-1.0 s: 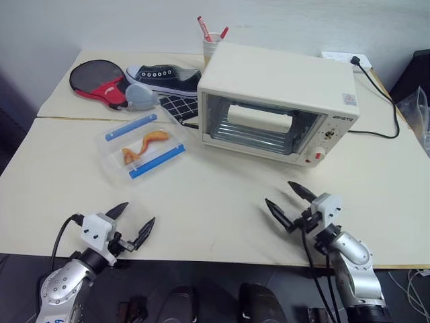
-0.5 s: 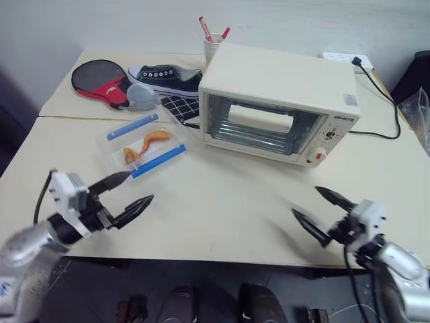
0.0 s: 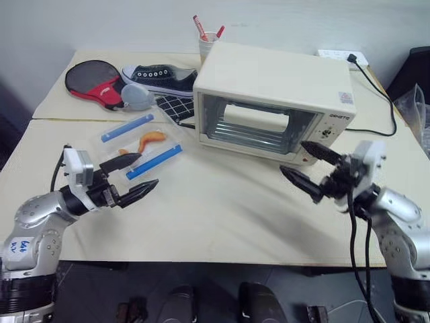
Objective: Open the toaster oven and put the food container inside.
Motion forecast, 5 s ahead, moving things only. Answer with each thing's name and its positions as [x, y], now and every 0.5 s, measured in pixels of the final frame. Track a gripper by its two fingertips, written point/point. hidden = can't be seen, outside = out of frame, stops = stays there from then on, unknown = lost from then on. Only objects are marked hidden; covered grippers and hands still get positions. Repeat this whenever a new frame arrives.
clear food container with blue clips: [142, 147] [142, 147] [142, 147] [142, 147] [142, 147] [142, 147] [142, 147] [142, 147] [145, 151] [151, 162] [157, 174]
glass toaster oven door with white handle: [255, 125] [255, 125] [250, 147] [250, 154] [246, 172] [241, 178] stops
orange chicken leg: [153, 139] [153, 139] [153, 139] hidden [153, 139] [153, 139] [153, 139] [153, 139] [156, 147] [164, 169] [173, 190]
small fried chicken piece: [129, 156] [129, 156] [129, 156] hidden [129, 156] [129, 156] [129, 156] [129, 156] [129, 160] [131, 168] [132, 177]
left gripper: [142, 154]/[159, 180] [149, 152]/[168, 178] [144, 137]/[161, 161] [195, 124]/[196, 127] [208, 164]/[211, 167] [191, 180]/[198, 192] [83, 170]/[109, 184] [69, 155]/[87, 159] [111, 153]/[112, 157] [120, 155]/[121, 159] [128, 157]/[130, 161]
right gripper: [300, 143]/[279, 167] [282, 128]/[262, 151] [273, 166]/[260, 199] [275, 174]/[263, 207] [319, 216]/[300, 243] [318, 186]/[296, 213] [278, 163]/[262, 198] [271, 169]/[257, 206] [283, 179]/[266, 215] [300, 185]/[280, 218] [318, 191]/[294, 222]

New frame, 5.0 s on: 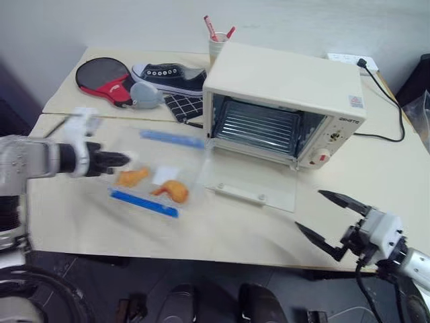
clear food container with blue clips: [157, 174] [230, 166] [236, 170] [241, 169] [243, 168] [257, 132] [257, 124] [254, 124] stops
glass toaster oven door with white handle: [241, 178] [241, 178] [241, 178] [241, 178] [241, 178] [241, 178] [241, 178] [241, 178] [241, 172] [250, 141] [254, 126]
orange chicken leg: [173, 190] [236, 182] [234, 184] [239, 184] [240, 184] [256, 144] [258, 132] [255, 132] [255, 132] hidden hidden
small fried chicken piece: [132, 177] [200, 168] [208, 166] [212, 167] [213, 166] [231, 138] [230, 124] [228, 123] [228, 123] hidden hidden
left gripper: [128, 157]/[130, 161] [195, 149]/[196, 153] [215, 144]/[216, 148] [169, 148]/[174, 157] [204, 185]/[205, 188] [227, 149]/[228, 152] [229, 137]/[230, 139] [178, 160]/[183, 175] [156, 160]/[164, 183] [154, 152]/[166, 176] [150, 155]/[164, 180]
right gripper: [318, 191]/[294, 222] [327, 203]/[300, 232] [327, 200]/[297, 228] [284, 224]/[274, 243] [252, 208]/[250, 211] [284, 160]/[282, 163] [285, 150]/[282, 153] [308, 189]/[307, 191] [290, 186]/[288, 189] [302, 148]/[298, 154] [312, 145]/[302, 159]

